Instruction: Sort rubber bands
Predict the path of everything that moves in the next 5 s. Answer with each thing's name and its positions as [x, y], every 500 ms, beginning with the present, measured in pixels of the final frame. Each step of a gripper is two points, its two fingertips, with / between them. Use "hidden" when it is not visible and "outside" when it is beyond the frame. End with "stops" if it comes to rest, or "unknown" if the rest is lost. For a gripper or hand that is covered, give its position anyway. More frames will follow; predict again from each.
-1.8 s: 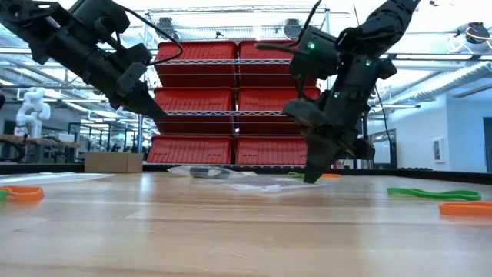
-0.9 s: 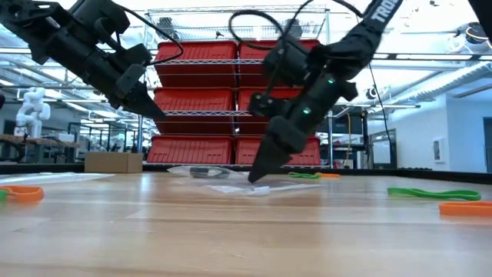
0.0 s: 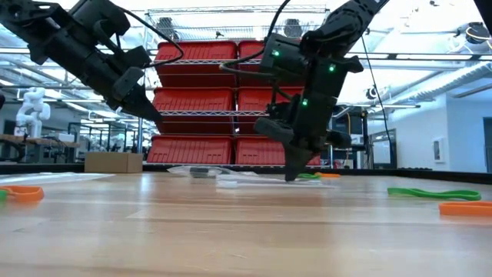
clear zip bag with white label: [273, 182] [284, 184] [284, 184] [289, 185] [284, 171] [267, 138] [256, 119] stops
robot's left gripper: [161, 120]/[161, 119] [161, 119]/[161, 119] [162, 121]/[162, 121] [175, 126]/[175, 126] [196, 83]/[196, 82] [198, 71]/[195, 66] [207, 56]/[203, 47] [218, 64]/[216, 59] [214, 70]/[214, 70] stops
robot's right gripper: [296, 192]/[296, 192] [283, 149]/[284, 149] [268, 150]/[268, 148] [275, 195]/[275, 188] [261, 164]/[261, 164] [256, 76]/[256, 76] [243, 63]/[243, 63] [242, 61]/[242, 61] [245, 65]/[245, 65] [223, 52]/[227, 56] [214, 54]/[218, 61]

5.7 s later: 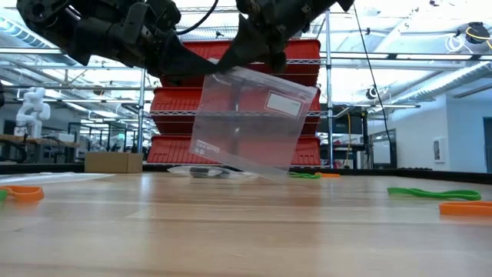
clear zip bag with white label: [253, 119] [241, 120] [226, 114] [222, 111] [222, 110] [221, 110] [226, 112] [226, 114] [223, 117] [222, 118] [220, 120]
robot's left gripper: [215, 69]/[215, 69] [214, 69]/[214, 69] [209, 59]/[209, 59] [208, 53]/[208, 53] [207, 50]/[207, 50] [207, 51]/[207, 51] [206, 54]/[206, 54] [207, 54]/[207, 54] [206, 56]/[206, 56] [203, 59]/[203, 59] [200, 67]/[200, 67]
robot's right gripper: [219, 71]/[220, 71] [229, 80]/[229, 80] [241, 90]/[241, 91] [251, 96]/[251, 96] [264, 102]/[265, 102] [278, 108]/[278, 108] [289, 107]/[289, 107] [318, 96]/[318, 96] [363, 108]/[363, 108] [314, 102]/[314, 102] [238, 70]/[238, 70]

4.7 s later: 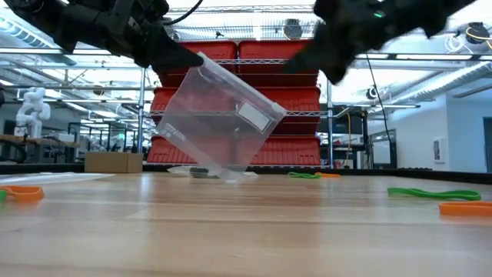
clear zip bag with white label: [221, 119] [218, 121] [205, 120] [202, 121] [211, 122] [206, 120] [206, 119] [206, 117] [205, 113] [205, 107] [206, 101]
robot's left gripper: [201, 63]/[201, 63] [200, 68]/[200, 68] [200, 68]/[200, 68] [199, 69]/[199, 69] [199, 70]/[199, 70] [200, 69]/[200, 69] [201, 66]/[201, 66] [202, 63]/[202, 63] [203, 59]/[203, 59] [208, 42]/[208, 42] [218, 48]/[218, 48]
robot's right gripper: [278, 71]/[278, 71] [224, 83]/[224, 83] [227, 92]/[227, 92] [228, 88]/[228, 88] [227, 85]/[227, 85] [217, 105]/[217, 105] [202, 91]/[202, 91] [198, 90]/[208, 97] [199, 86]/[200, 87] [201, 90]/[201, 90] [197, 85]/[197, 85]

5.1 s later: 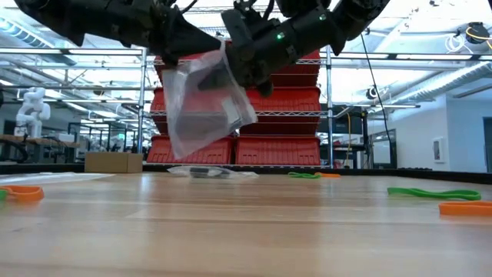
clear zip bag with white label: [206, 100] [201, 99] [189, 92] [215, 101] [230, 106] [234, 111] [231, 116] stops
robot's left gripper: [219, 45]/[219, 45] [219, 42]/[219, 42] [219, 42]/[219, 42] [219, 44]/[219, 44] [217, 48]/[217, 48] [216, 51]/[216, 51] [214, 60]/[214, 60] stops
robot's right gripper: [199, 87]/[200, 87] [193, 77]/[197, 81] [187, 67]/[201, 83] [205, 70]/[217, 85] [242, 46]/[250, 63] [294, 75]/[302, 81] [316, 153]/[327, 151] [320, 155]/[331, 152] [312, 169]/[322, 166] [306, 185]/[315, 183] [307, 180]/[309, 180]

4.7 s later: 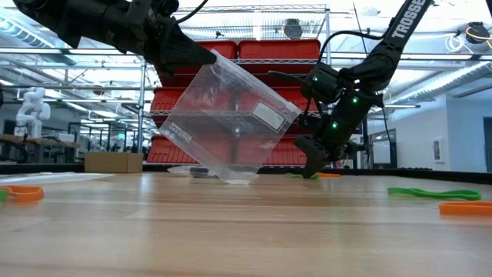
clear zip bag with white label: [231, 119] [230, 119] [229, 119] [229, 119] [229, 119] [229, 119] [229, 119] [225, 120] [217, 121] [213, 121] [218, 121]
orange rubber band: [327, 175] [327, 175] [327, 175] [327, 174] [326, 165] [306, 136] [274, 92] [253, 73] [251, 85] [251, 87] [248, 81]
robot's right gripper: [309, 182]/[311, 182] [300, 174]/[304, 173] [316, 166]/[328, 163] [321, 180]/[333, 178] [325, 178]/[326, 178] [291, 112]/[291, 112] [255, 66]/[255, 66] [252, 63]/[252, 63] [246, 83]/[246, 83] [244, 81]/[244, 81] [239, 76]/[239, 76]

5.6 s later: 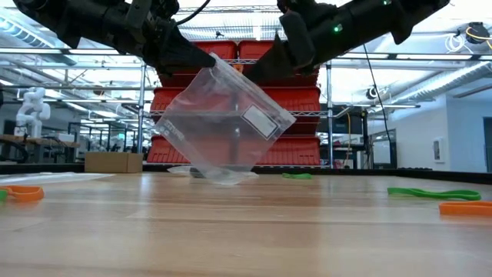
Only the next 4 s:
clear zip bag with white label: [224, 121] [227, 119] [220, 118] [210, 117] [203, 112] [210, 115] [210, 110] [206, 102] [208, 102]
orange rubber band: [246, 74] [249, 81] [244, 82] [237, 77] [234, 79] [231, 77] [223, 82] [214, 93] [210, 100]
robot's right gripper: [244, 78]/[244, 78] [246, 77]/[246, 77] [250, 96]/[250, 96] [234, 76]/[234, 76] [231, 90]/[231, 90] [221, 75]/[221, 75] [221, 87]/[221, 87] [209, 88]/[212, 94] [208, 85]/[214, 95]

